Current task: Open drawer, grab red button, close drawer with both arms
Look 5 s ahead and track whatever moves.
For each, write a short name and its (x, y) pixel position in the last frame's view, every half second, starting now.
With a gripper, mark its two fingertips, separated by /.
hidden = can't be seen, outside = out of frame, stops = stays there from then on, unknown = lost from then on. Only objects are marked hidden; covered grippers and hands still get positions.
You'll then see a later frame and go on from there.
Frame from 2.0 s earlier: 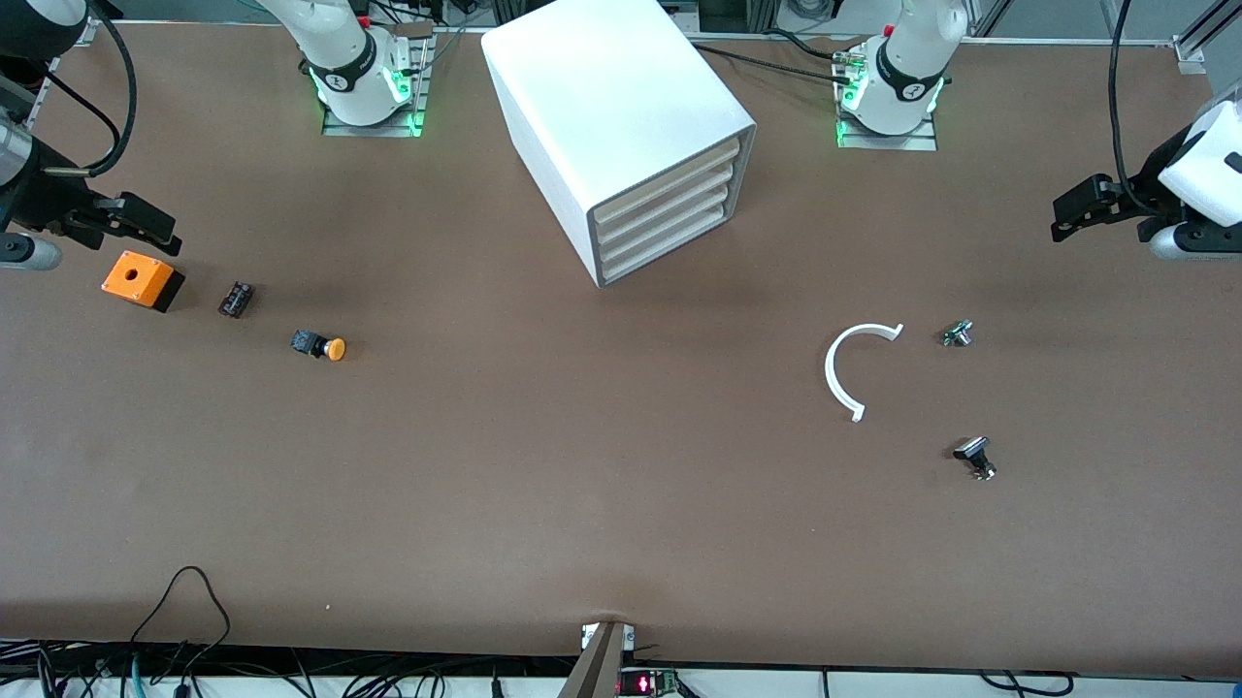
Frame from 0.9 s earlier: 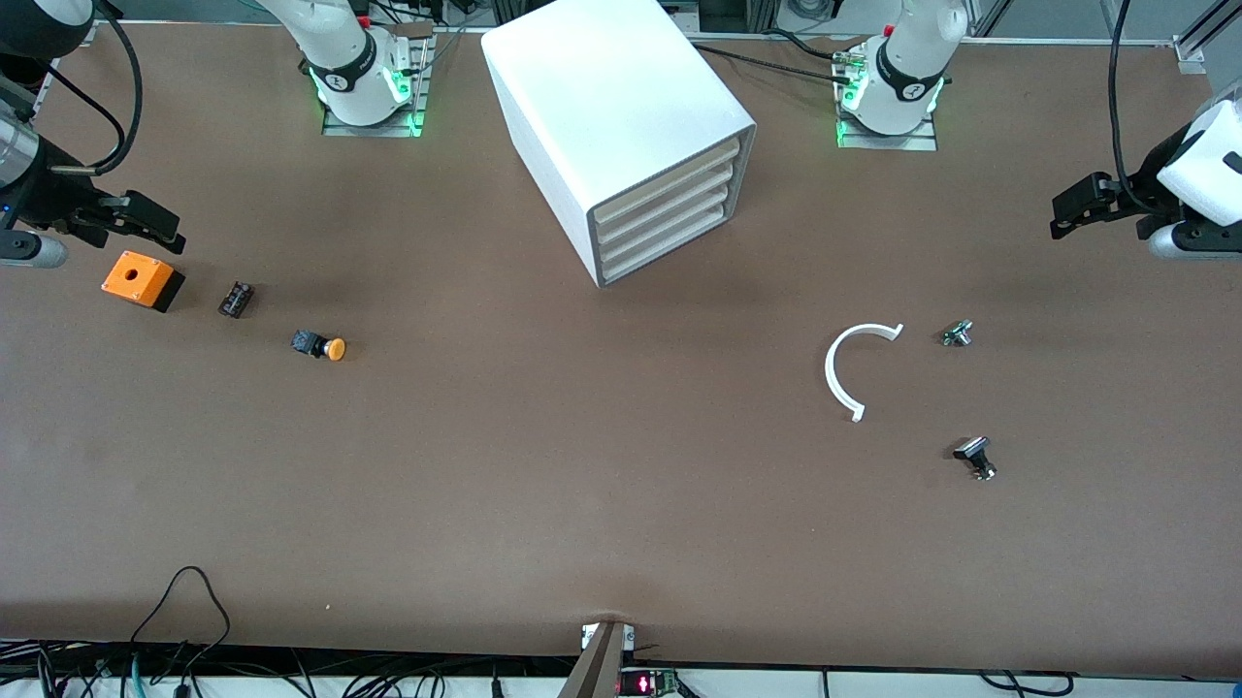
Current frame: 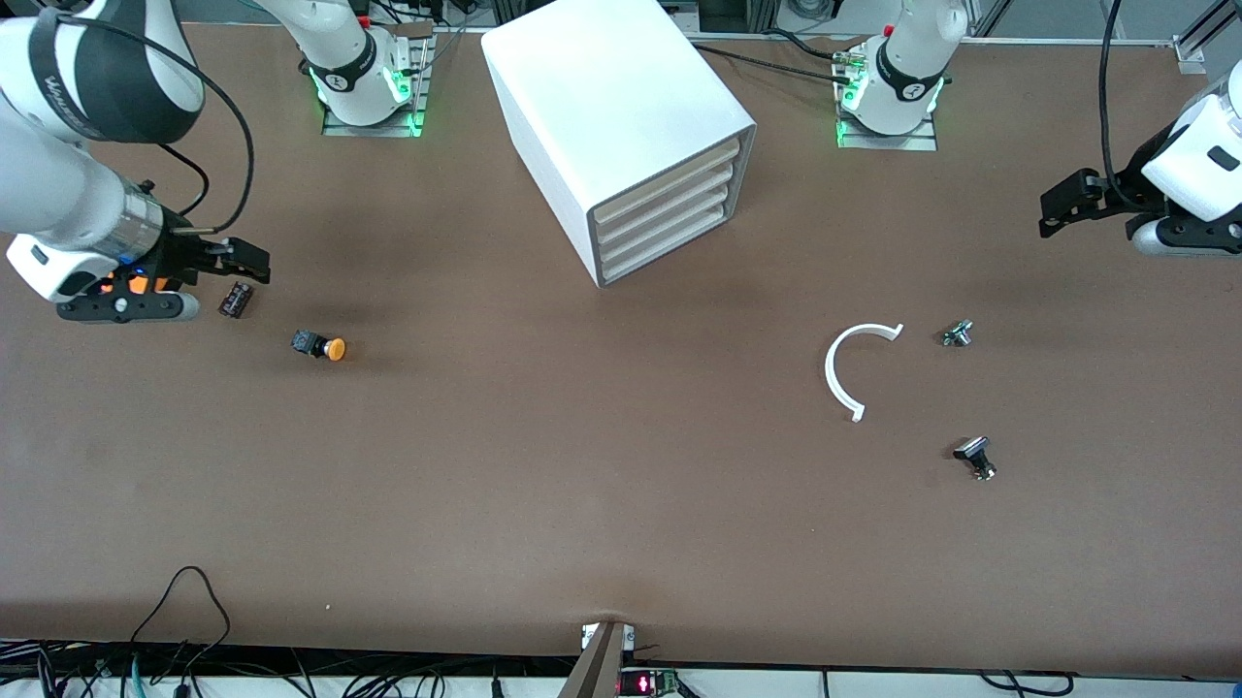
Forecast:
white drawer: (639, 155) (639, 155) (639, 155) (639, 155) (639, 155) (639, 155) (650, 174) (678, 222) (693, 248) stops
red push button: hidden hidden hidden hidden hidden hidden hidden (677, 251) (693, 277) stops
robot's left gripper: (1041, 231)/(1121, 233) (944, 265)/(1013, 276) (823, 266)/(869, 278) (724, 227)/(754, 242) (703, 195)/(724, 216) (682, 187)/(697, 204) (687, 199)/(692, 205) (734, 276)/(739, 281) (750, 303)/(767, 318) (886, 305)/(926, 330) (1026, 237)/(1099, 267)
robot's right gripper: (197, 279)/(264, 278) (195, 293)/(264, 290) (201, 301)/(269, 297) (214, 303)/(282, 297) (223, 304)/(290, 294) (233, 306)/(300, 293) (261, 310)/(330, 292) (316, 306)/(384, 280) (355, 302)/(423, 269) (477, 286)/(532, 240) (577, 275)/(618, 224)

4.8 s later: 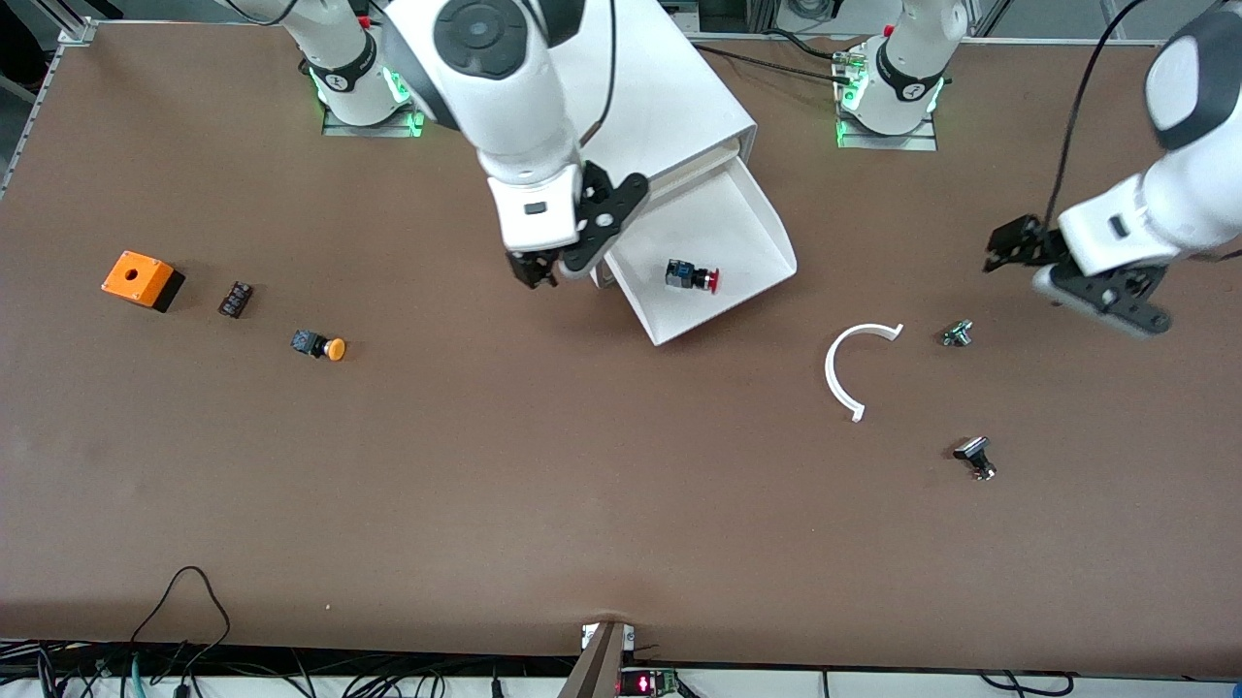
red push button: (693, 277) (693, 277) (693, 277) (693, 277) (693, 277) (693, 277) (692, 279) (684, 296) (662, 296) (562, 365) (530, 390)
robot's left gripper: (989, 266)/(1053, 297) (1052, 203)/(1131, 231) (1050, 236)/(1129, 238) (1072, 252)/(1151, 250) (1071, 263)/(1150, 262) (1059, 262)/(1139, 263) (1059, 262)/(1139, 263) (1061, 263)/(1141, 264) (1062, 265)/(1142, 265) (1045, 284)/(1120, 286) (939, 322)/(1003, 323)
robot's right gripper: (552, 280)/(596, 229) (607, 282)/(639, 229) (644, 286)/(662, 231) (654, 290)/(669, 235) (673, 287)/(686, 235) (670, 300)/(683, 250) (676, 297)/(684, 267) (665, 308)/(670, 290) (647, 299)/(656, 280) (535, 373)/(550, 355) (511, 380)/(532, 371)

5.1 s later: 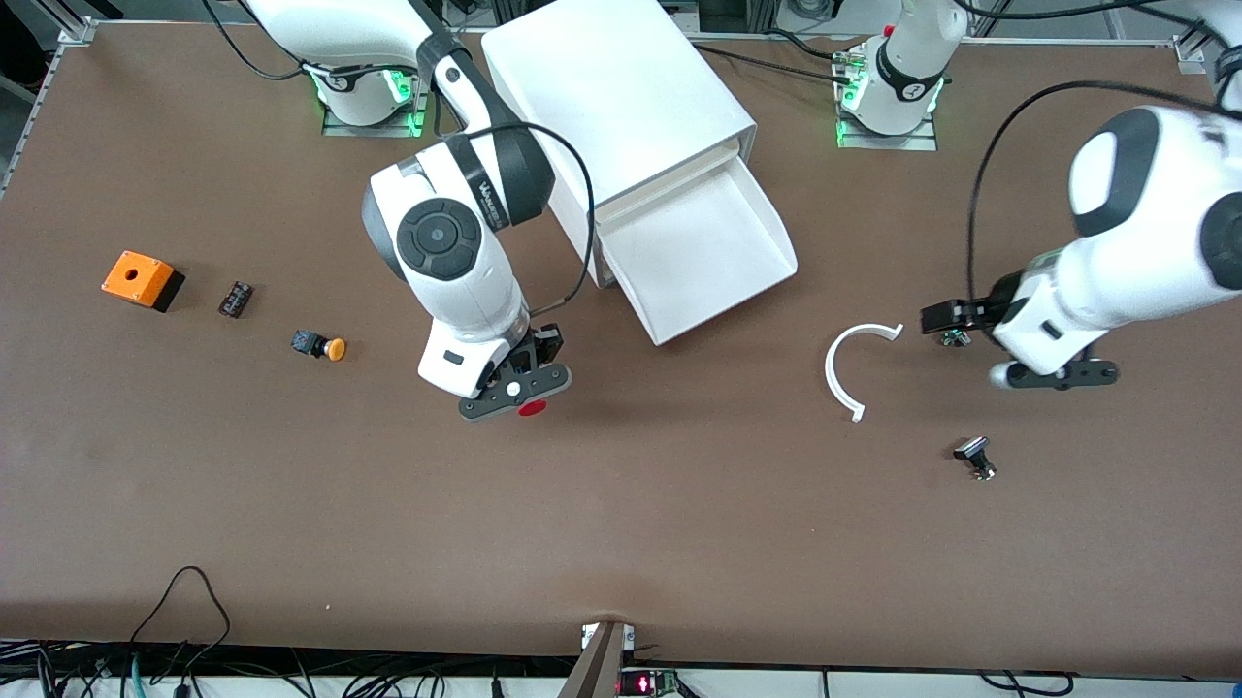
white drawer: (693, 248) (693, 248) (693, 248) (662, 194) (649, 172) (642, 160) stops
red push button: (528, 392) hidden (411, 386) stops
robot's left gripper: (927, 326)/(990, 324) (802, 334)/(856, 315) (736, 330)/(783, 310) (688, 280)/(735, 262) (650, 227)/(698, 215) (715, 285)/(765, 275) (903, 287)/(971, 284) (996, 241)/(1074, 239) (993, 214)/(1070, 211) (1014, 226)/(1089, 220) (1023, 239)/(1099, 232)
robot's right gripper: (510, 380)/(531, 372) (444, 385)/(464, 382) (400, 390)/(418, 387) (379, 395)/(430, 387) (360, 394)/(418, 384) (322, 361)/(387, 350) (209, 353)/(280, 352) (128, 306)/(203, 309) (96, 305)/(173, 306) (89, 292)/(167, 294) (93, 278)/(170, 280)

